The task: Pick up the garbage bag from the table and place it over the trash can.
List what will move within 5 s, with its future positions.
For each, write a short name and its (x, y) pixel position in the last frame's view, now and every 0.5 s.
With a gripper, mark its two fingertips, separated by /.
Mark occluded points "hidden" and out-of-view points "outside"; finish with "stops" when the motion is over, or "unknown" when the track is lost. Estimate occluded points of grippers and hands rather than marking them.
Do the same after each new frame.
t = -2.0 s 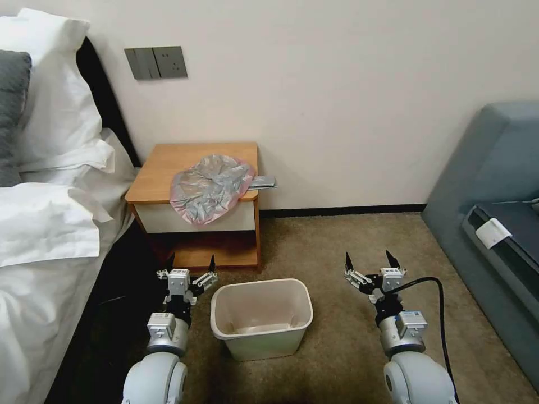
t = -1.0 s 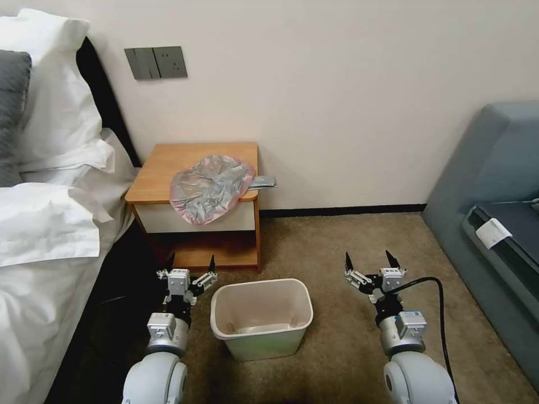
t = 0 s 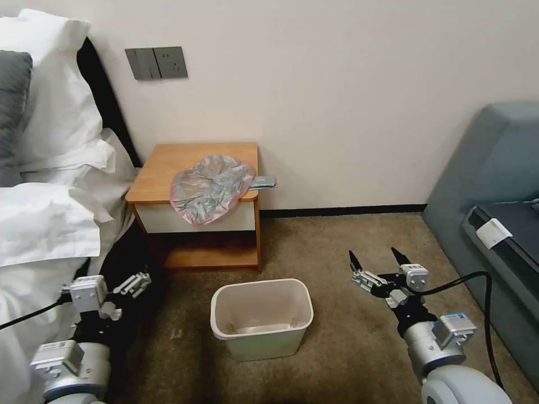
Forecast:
gray garbage bag with pink trim: (216, 189) (216, 189) (216, 189) (216, 189) (216, 189) (216, 189) (219, 193) (225, 221) (229, 275) (228, 300) (225, 303)
robot's left gripper: (88, 258)/(142, 251) (111, 256)/(159, 251) (99, 252)/(150, 247) (107, 254)/(157, 248) (118, 256)/(166, 250) (115, 255)/(164, 249) (97, 255)/(149, 248) (101, 254)/(153, 248) (107, 254)/(157, 249) stops
robot's right gripper: (394, 250)/(352, 253) (368, 248)/(338, 241) (311, 233)/(302, 211) (288, 216)/(283, 192) (271, 192)/(266, 169) (261, 181)/(258, 169) (263, 182)/(263, 182) (282, 201)/(282, 201) (274, 258)/(274, 258) (270, 282)/(270, 282) (277, 292)/(273, 289)

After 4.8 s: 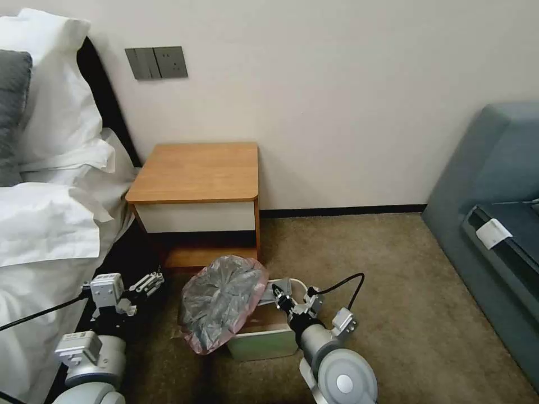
gray garbage bag with pink trim: (226, 303) (225, 304) (224, 305) (223, 306) (225, 305) (226, 305) (232, 306) (239, 307) (240, 305) (241, 303) (239, 301)
robot's left gripper: (108, 259)/(157, 253) (108, 259)/(157, 254) (110, 259)/(158, 254) (127, 257)/(174, 254) (164, 275)/(207, 276) (182, 292)/(219, 292) (188, 295)/(220, 296) (196, 300)/(227, 301) (201, 302)/(230, 302) (211, 299)/(221, 298) (211, 298)/(216, 297)
robot's right gripper: (274, 287)/(274, 287) (282, 296)/(271, 287) (298, 296)/(273, 280) (309, 282)/(283, 266) (313, 281)/(288, 265) (319, 282)/(294, 265) (319, 284)/(294, 268) (323, 284)/(297, 267) (324, 282)/(299, 266) (324, 282)/(298, 266) (325, 271)/(298, 259)

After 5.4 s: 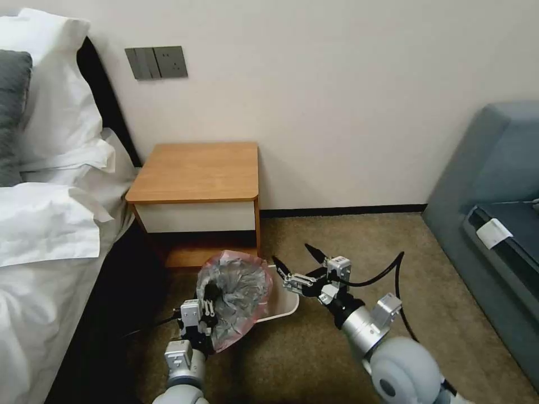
gray garbage bag with pink trim: (233, 298) (227, 288) (224, 280) (224, 274) (225, 273) (225, 272) (226, 269) (227, 266) (231, 261) (233, 263) (235, 266)
pale green trash can: (251, 297) (243, 288) (241, 277) (240, 270) (240, 269) (239, 269) (237, 269) (235, 270) (233, 269) stops
robot's left gripper: (202, 285)/(207, 285) (196, 271)/(200, 271) (192, 260)/(196, 259) (189, 256)/(194, 255) (191, 254)/(195, 253) (189, 252)/(194, 252) (187, 254)/(192, 253) (182, 261)/(187, 260) (182, 256)/(187, 256) (178, 255)/(182, 255) (178, 255)/(183, 254)
robot's right gripper: (306, 247)/(274, 259) (289, 249)/(260, 268) (280, 256)/(248, 262) (278, 249)/(246, 252) (271, 245)/(240, 250) (261, 247)/(247, 250) (253, 247)/(253, 247) (266, 225)/(266, 225) (275, 223)/(275, 223) (289, 228)/(289, 228) (290, 228)/(290, 228)

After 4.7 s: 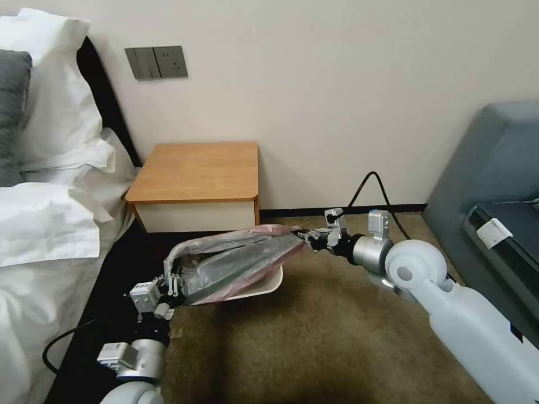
robot's right gripper: (293, 230)/(293, 230) (291, 232)/(291, 232) (298, 253)/(298, 253) (296, 266)/(296, 266) (287, 268)/(287, 268) (297, 266)/(287, 271) (311, 274)/(291, 292) (309, 266)/(299, 258) (302, 262)/(299, 246) (294, 257)/(293, 249) (293, 252)/(293, 252)

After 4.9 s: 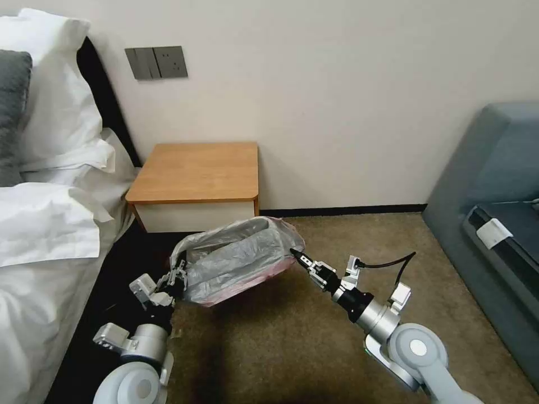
gray garbage bag with pink trim: (236, 260) (235, 261) (232, 266) (233, 261) (230, 258) (230, 261) (234, 270) (239, 271) (243, 269) (250, 273) (253, 272)
pale green trash can: (230, 260) (230, 260) (230, 261) (232, 260) (228, 257) (228, 260) (234, 270) (239, 271) (243, 270) (250, 274) (253, 273)
robot's left gripper: (181, 253)/(184, 251) (182, 251)/(185, 250) (182, 250)/(184, 248) (185, 252)/(187, 250) (182, 251)/(185, 249) (179, 252)/(181, 250) (187, 252)/(191, 251) (193, 251)/(197, 250) (196, 249)/(200, 248) (203, 246)/(207, 245) (208, 244)/(211, 244)
robot's right gripper: (293, 252)/(293, 252) (293, 265)/(293, 265) (288, 276)/(288, 276) (292, 270)/(291, 270) (296, 278)/(294, 278) (328, 258)/(313, 266) (281, 245)/(271, 270) (223, 267)/(223, 269) (219, 269)/(219, 269) (223, 268)/(223, 269) (228, 261)/(228, 262)

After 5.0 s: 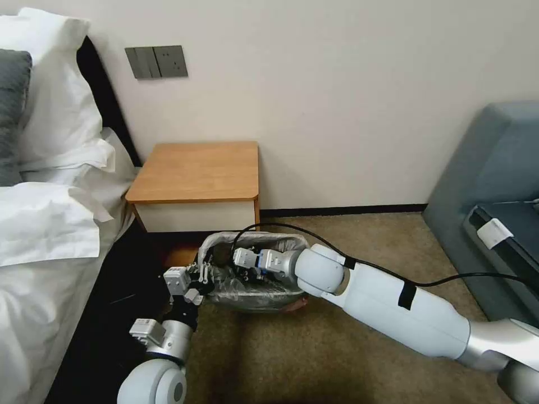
gray garbage bag with pink trim: (253, 272) (252, 271) (254, 272) (253, 273) (246, 273) (244, 283) (257, 302) (263, 316) (264, 319) (263, 310) (262, 310)
pale green trash can: (253, 273) (251, 272) (252, 273) (252, 273) (244, 274) (242, 284) (255, 302) (260, 316) (261, 319) (259, 311) (259, 311)
robot's left gripper: (208, 244)/(211, 244) (207, 242)/(211, 242) (209, 241)/(213, 241) (208, 240)/(212, 240) (197, 249)/(201, 249) (193, 265)/(197, 264) (207, 282)/(211, 280) (216, 292)/(219, 291) (213, 299)/(219, 297) (199, 298)/(222, 293) (170, 277)/(208, 274)
robot's right gripper: (228, 261)/(228, 262) (231, 266)/(231, 266) (235, 261)/(235, 262) (236, 263)/(236, 263) (229, 268)/(229, 268) (251, 225)/(249, 227) (331, 230)/(308, 237) (346, 231)/(307, 241) (348, 230)/(309, 239) (349, 231)/(310, 241) (363, 248)/(324, 254)

